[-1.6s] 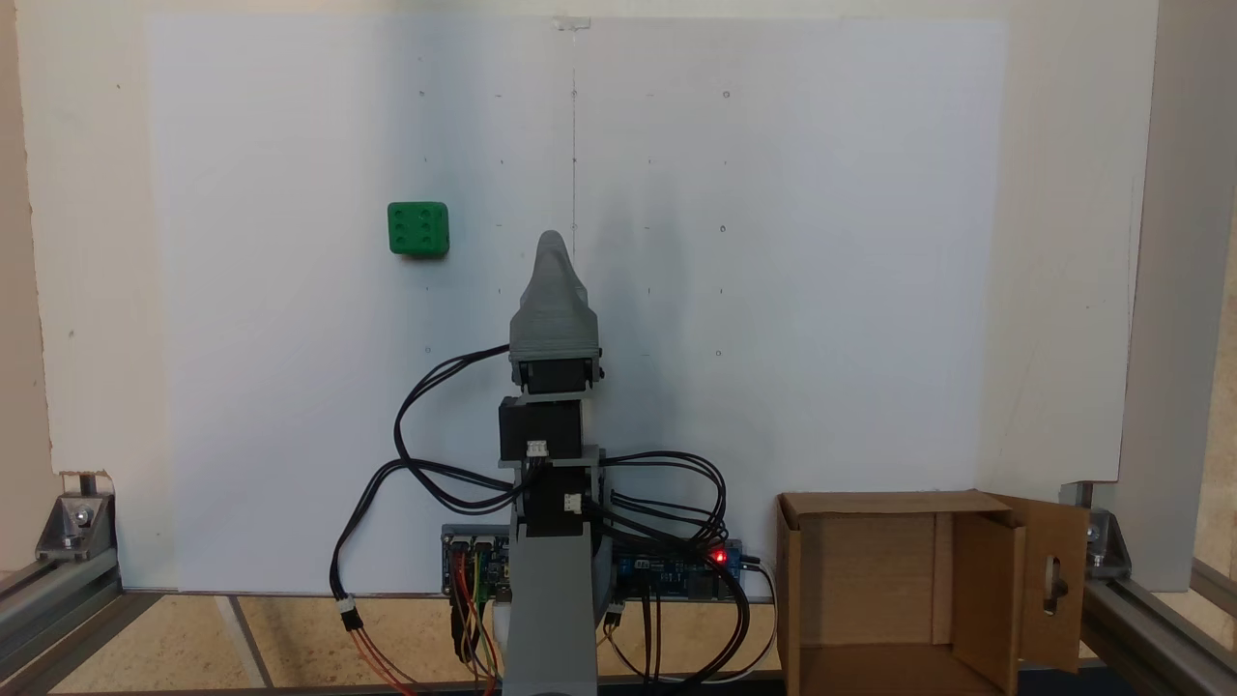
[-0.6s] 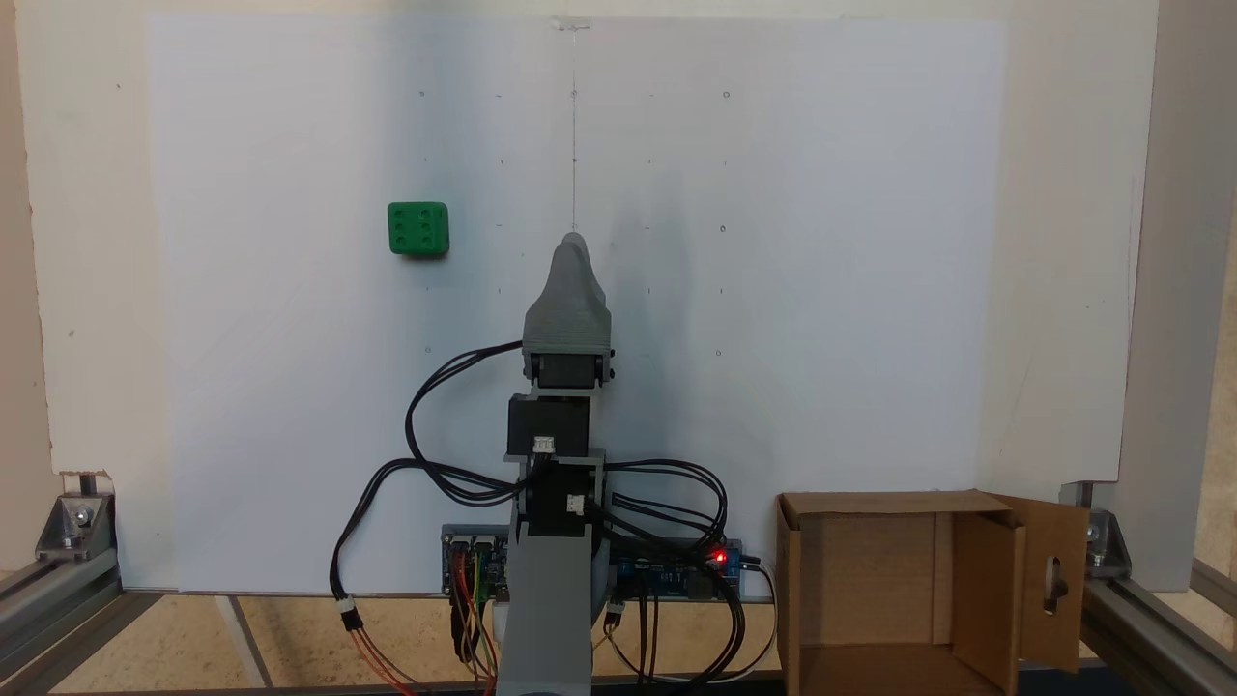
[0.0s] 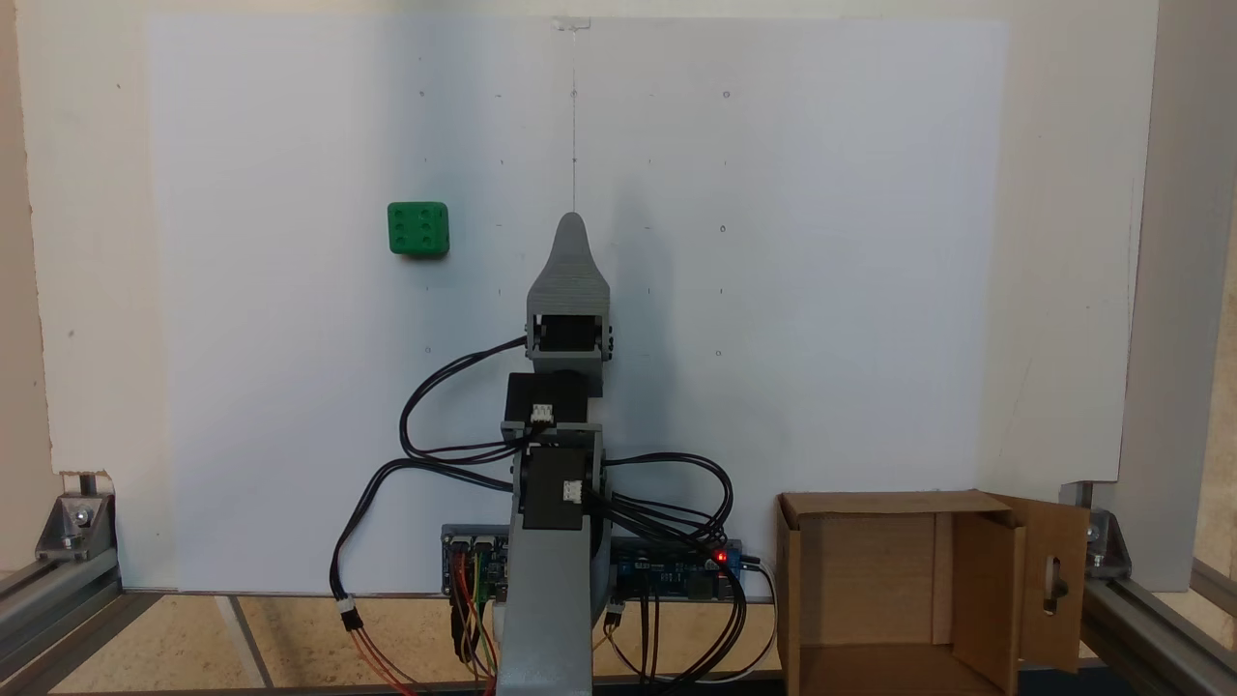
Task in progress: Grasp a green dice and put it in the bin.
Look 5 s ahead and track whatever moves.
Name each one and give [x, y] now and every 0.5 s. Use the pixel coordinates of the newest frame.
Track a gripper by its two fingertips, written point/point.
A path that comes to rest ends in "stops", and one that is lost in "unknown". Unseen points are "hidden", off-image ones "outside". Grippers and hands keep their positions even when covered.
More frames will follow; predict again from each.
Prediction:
gripper: [570, 210]/[567, 254] [550, 233]/[547, 301] [551, 233]/[530, 317] [431, 218]/[427, 305] [380, 181]/[383, 269] [391, 182]/[384, 268] [378, 172]/[372, 257] [391, 187]/[385, 270] [394, 177]/[388, 257] [406, 183]/[399, 260] [426, 191]/[417, 266]

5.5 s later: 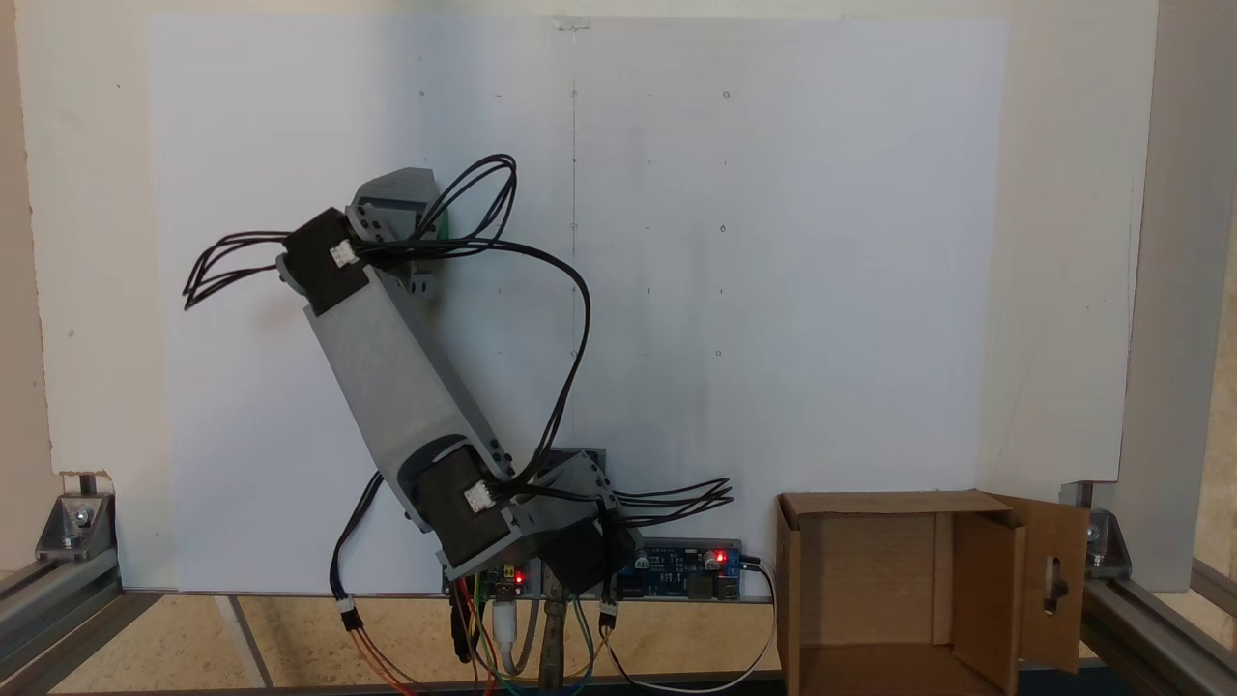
green dice: [417, 228] [417, 228] [420, 237] [423, 246] hidden hidden [833, 449] [915, 640] [907, 619] [900, 598] [899, 594]
gripper: [428, 185]/[418, 259] [430, 190]/[421, 261] [428, 205]/[420, 260] [432, 220]/[427, 256] [392, 188]/[384, 232] [630, 231]/[598, 263] [910, 447]/[863, 454] [933, 622]/[892, 622] [972, 612]/[896, 612] [1183, 530]/[1066, 514] [735, 118]/[685, 177]

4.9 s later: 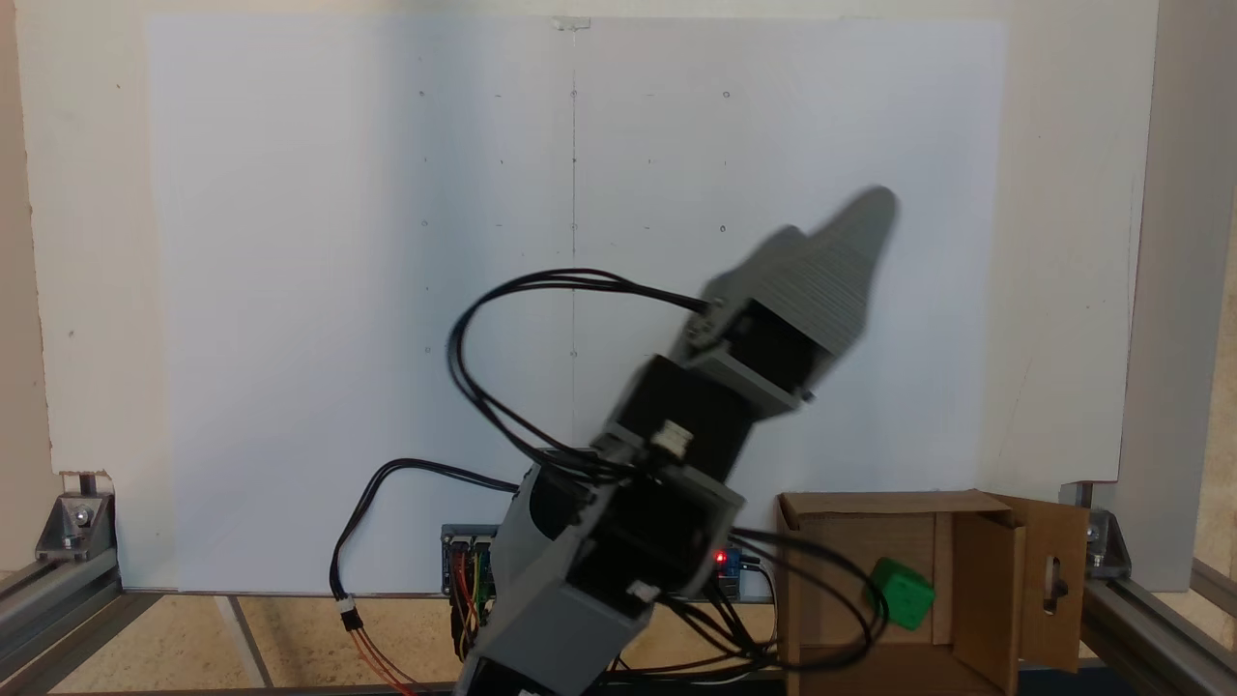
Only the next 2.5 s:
gripper: [873, 170]/[796, 210] [498, 126]/[498, 181] [555, 183]/[546, 218] [560, 229]/[550, 234] [568, 276]/[556, 256] [568, 276]/[556, 257]

